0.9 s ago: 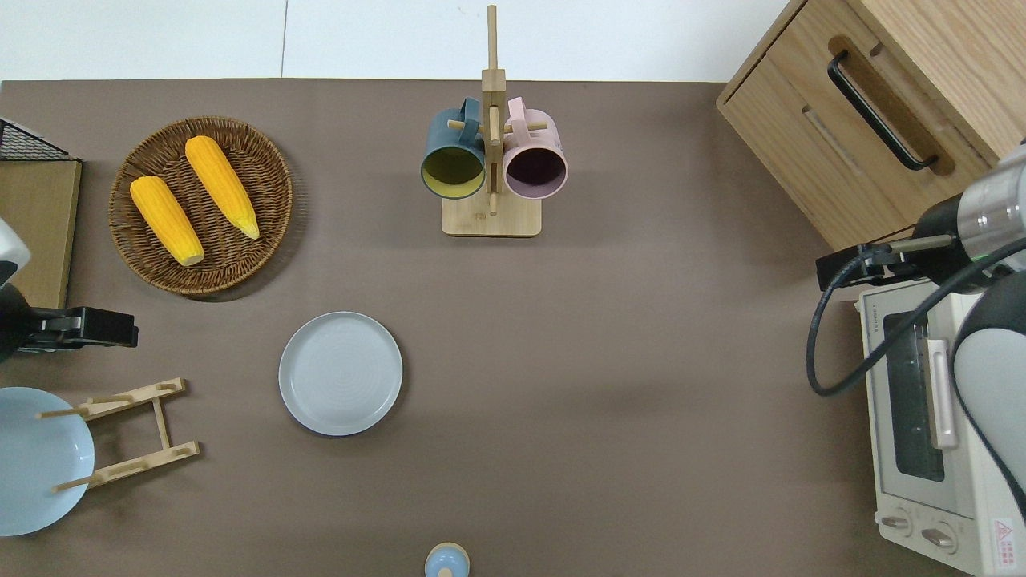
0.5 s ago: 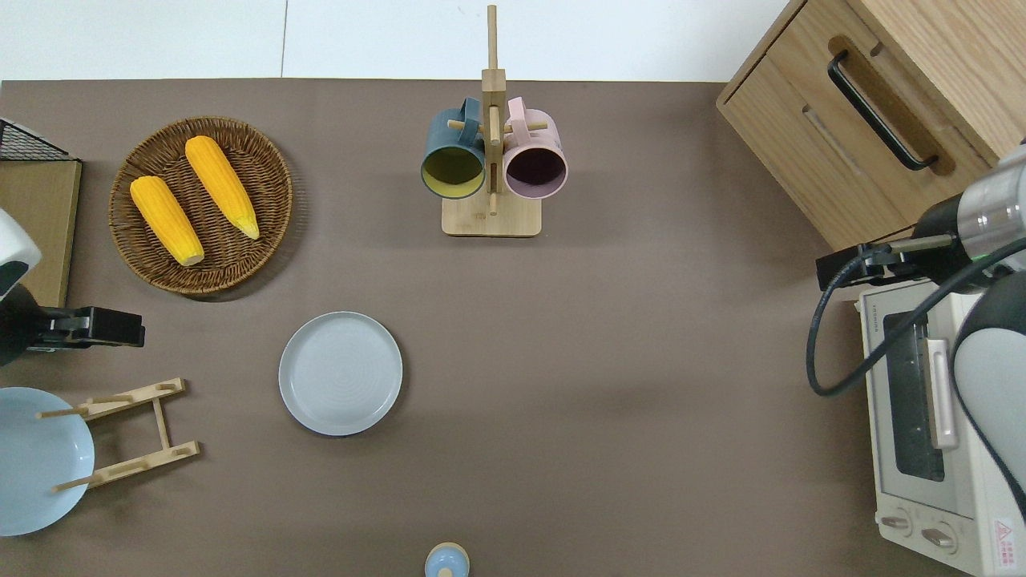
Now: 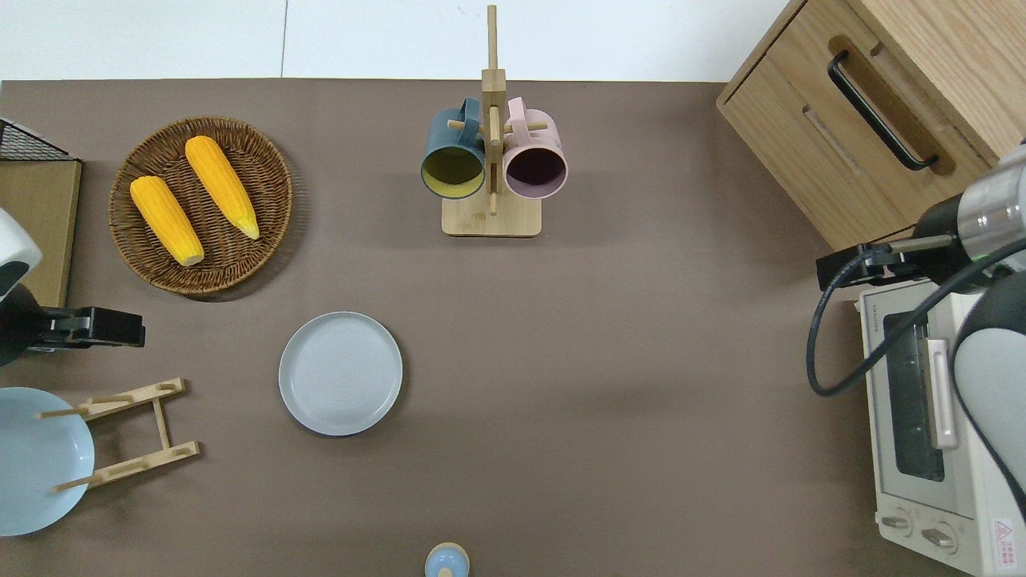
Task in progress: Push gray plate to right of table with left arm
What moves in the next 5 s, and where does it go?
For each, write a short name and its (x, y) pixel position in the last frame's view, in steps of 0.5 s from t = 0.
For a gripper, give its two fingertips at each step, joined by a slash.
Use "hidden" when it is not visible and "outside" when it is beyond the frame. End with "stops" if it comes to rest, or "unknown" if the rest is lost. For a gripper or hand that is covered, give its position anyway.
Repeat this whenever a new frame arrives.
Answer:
gray plate: (340, 373) (340, 373) (340, 373) (340, 373) (340, 373) (340, 373) (340, 373) (340, 373) (342, 373) (344, 375) (394, 381)
robot's left gripper: (140, 342)/(54, 346) (184, 345)/(100, 353) (227, 358)/(152, 364) (258, 369)/(190, 375) (286, 380)/(224, 387) (308, 395)/(251, 402) (315, 395)/(260, 403) (314, 393)/(262, 401) (293, 392)/(286, 393) (290, 389)/(290, 390) (339, 397)/(338, 397)

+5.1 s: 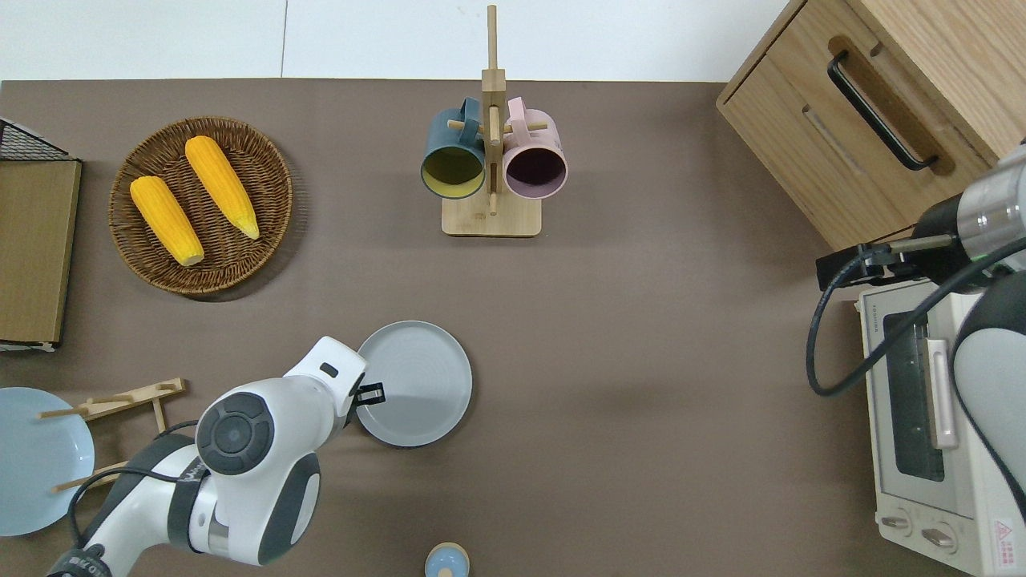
gray plate: (410, 383) (488, 392) (560, 399) (597, 398) (634, 396) (644, 396) stops
robot's left gripper: (356, 400)/(355, 400) (425, 413)/(424, 413) (507, 422)/(506, 423) (563, 424)/(562, 424) (590, 423)/(589, 424) (602, 416)/(579, 425) (616, 411)/(563, 431) (583, 400)/(529, 418) (445, 382)/(382, 393) (340, 374)/(271, 381) (216, 365)/(139, 366)

